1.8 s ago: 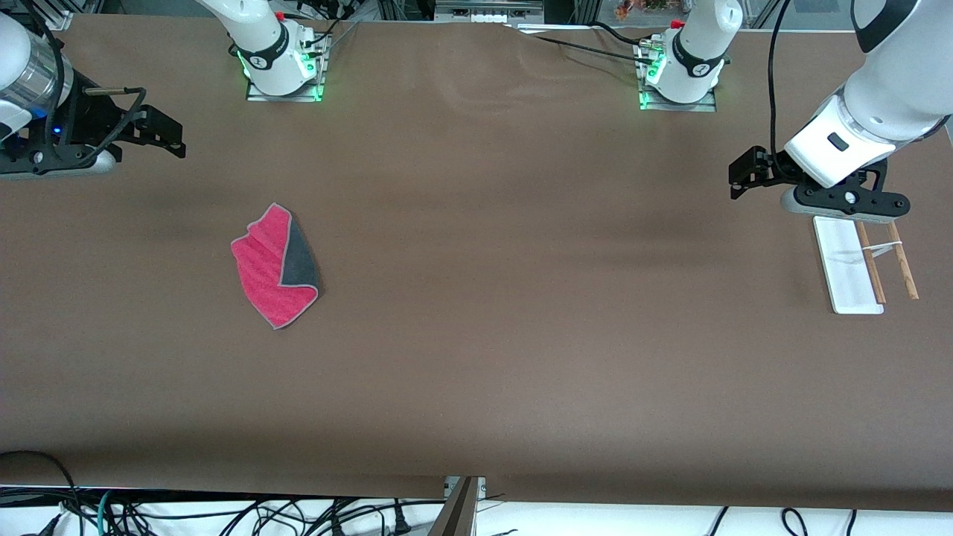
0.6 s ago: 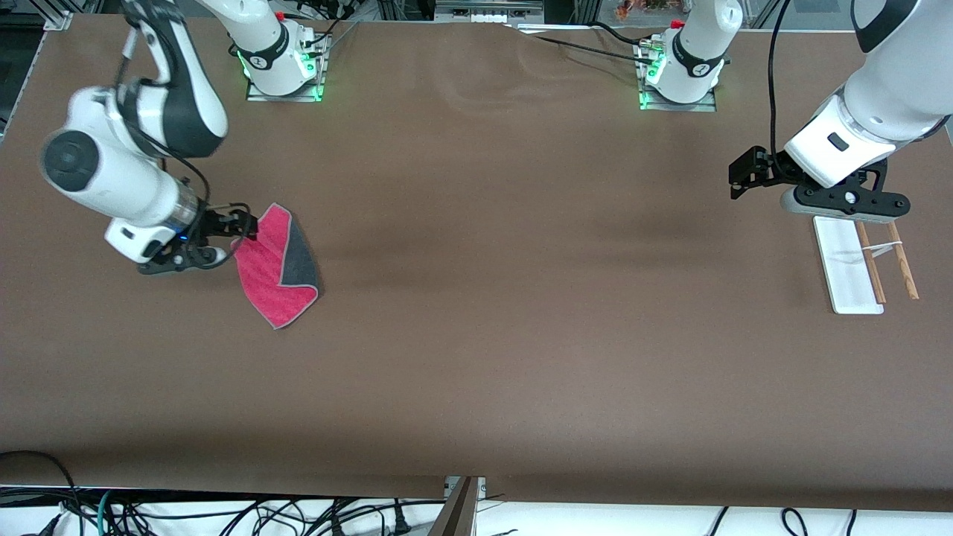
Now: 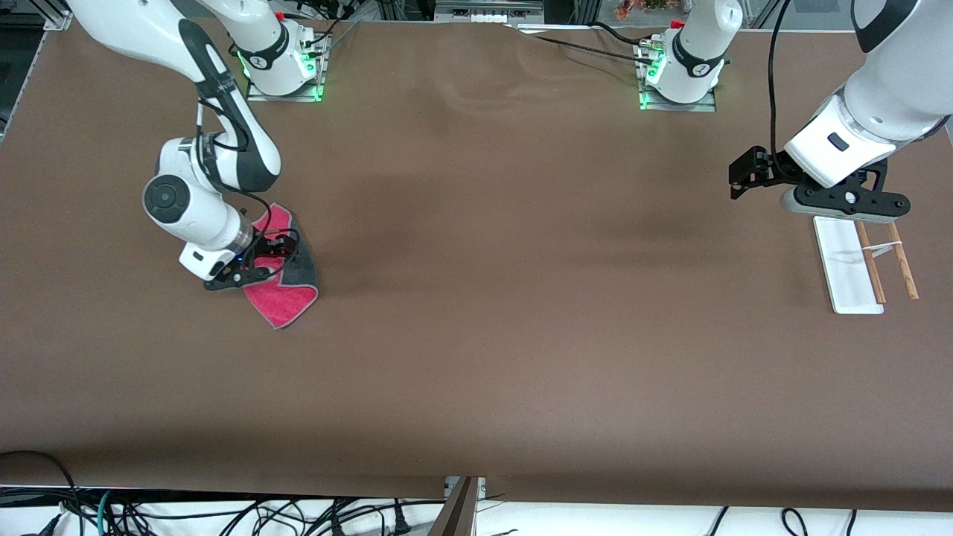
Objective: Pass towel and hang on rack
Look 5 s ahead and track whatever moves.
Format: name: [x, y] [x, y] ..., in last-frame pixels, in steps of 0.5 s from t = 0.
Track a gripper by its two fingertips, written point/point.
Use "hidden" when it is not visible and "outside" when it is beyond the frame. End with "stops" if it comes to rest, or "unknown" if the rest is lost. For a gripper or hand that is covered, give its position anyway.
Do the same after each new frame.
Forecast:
pink and grey towel: [276, 266] [276, 266] [278, 268] [283, 271] [307, 266] [360, 248] [432, 219] [504, 191] [541, 184] stops
robot's left gripper: [735, 193]/[793, 201] [735, 193]/[794, 201] [736, 193]/[795, 201] [736, 193]/[795, 201] [736, 193]/[795, 201] [736, 191]/[794, 198] [714, 192]/[769, 201] [634, 188]/[673, 215] [609, 171]/[629, 215] [586, 170]/[598, 213] [569, 175]/[574, 205]
robot's right gripper: [252, 265]/[290, 257] [270, 272]/[299, 266] [278, 275]/[297, 271] [286, 275]/[292, 274] [301, 271]/[302, 270] [346, 241]/[348, 241] [433, 201]/[434, 201] [501, 178]/[502, 180] [537, 173]/[538, 174] stops

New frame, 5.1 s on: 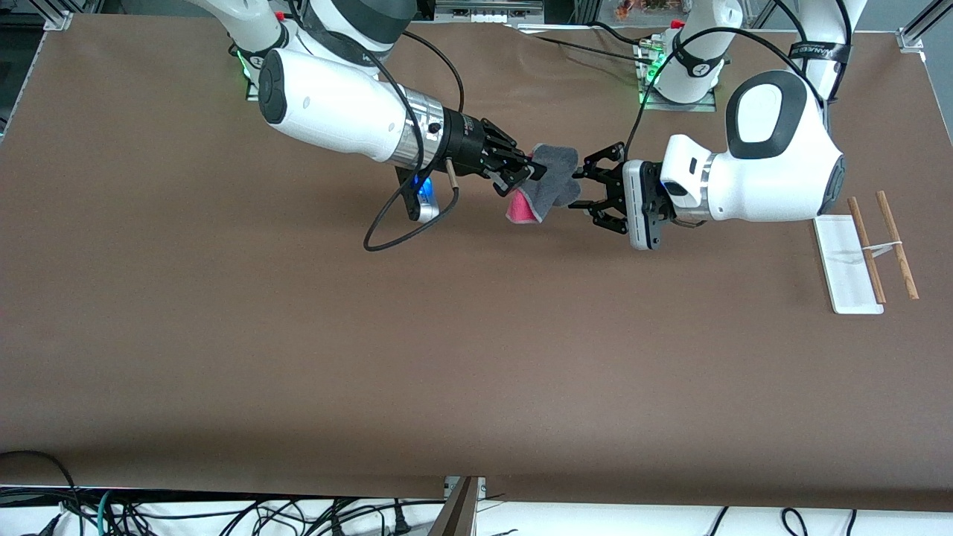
pink and grey towel: [546, 183] [545, 183] [542, 185] [582, 212] [610, 228] [749, 247] [807, 224] [840, 235] [865, 210] [832, 195] [874, 205]
robot's left gripper: [567, 176]/[571, 203] [561, 185]/[561, 186] [562, 185]/[562, 186] [568, 182]/[568, 183] [648, 197]/[648, 197] [779, 210]/[779, 211] [844, 198]/[845, 199] [912, 189]/[912, 189] outside [947, 141]/[948, 142] outside
robot's right gripper: [541, 171]/[542, 173] [541, 171]/[542, 173] [536, 169]/[542, 183] [502, 170]/[518, 215] [454, 185]/[470, 231] [360, 192]/[385, 228] [257, 167]/[297, 180] [158, 167]/[215, 168] [117, 172]/[176, 172] stops

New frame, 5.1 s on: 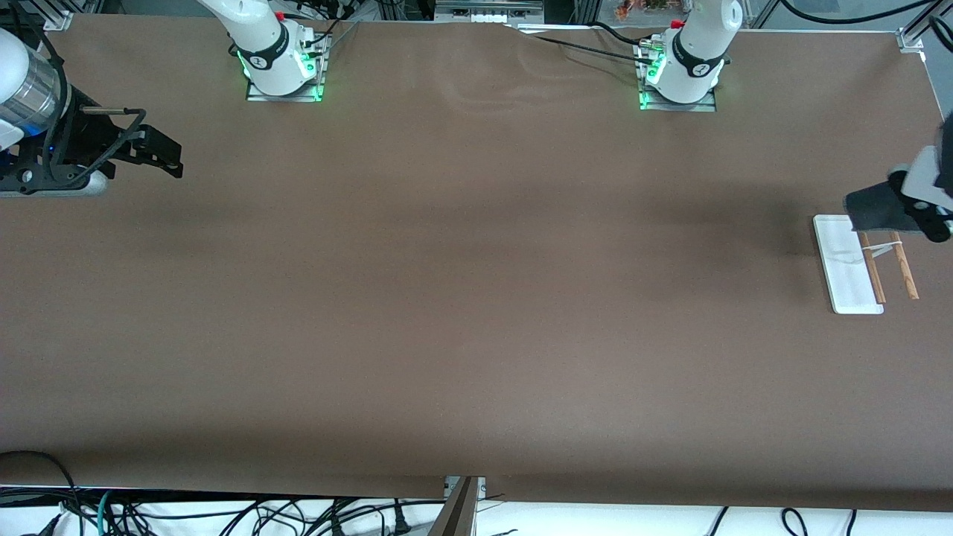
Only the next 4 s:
pink and grey towel: [882, 207] [899, 228] [896, 248] [890, 254] stops
robot's left gripper: outside outside [952, 210]/[952, 211] [932, 211]/[939, 229] [935, 206]/[951, 247] [948, 202]/outside [875, 223]/[915, 261] [780, 216]/[839, 234] [782, 211]/[838, 219]

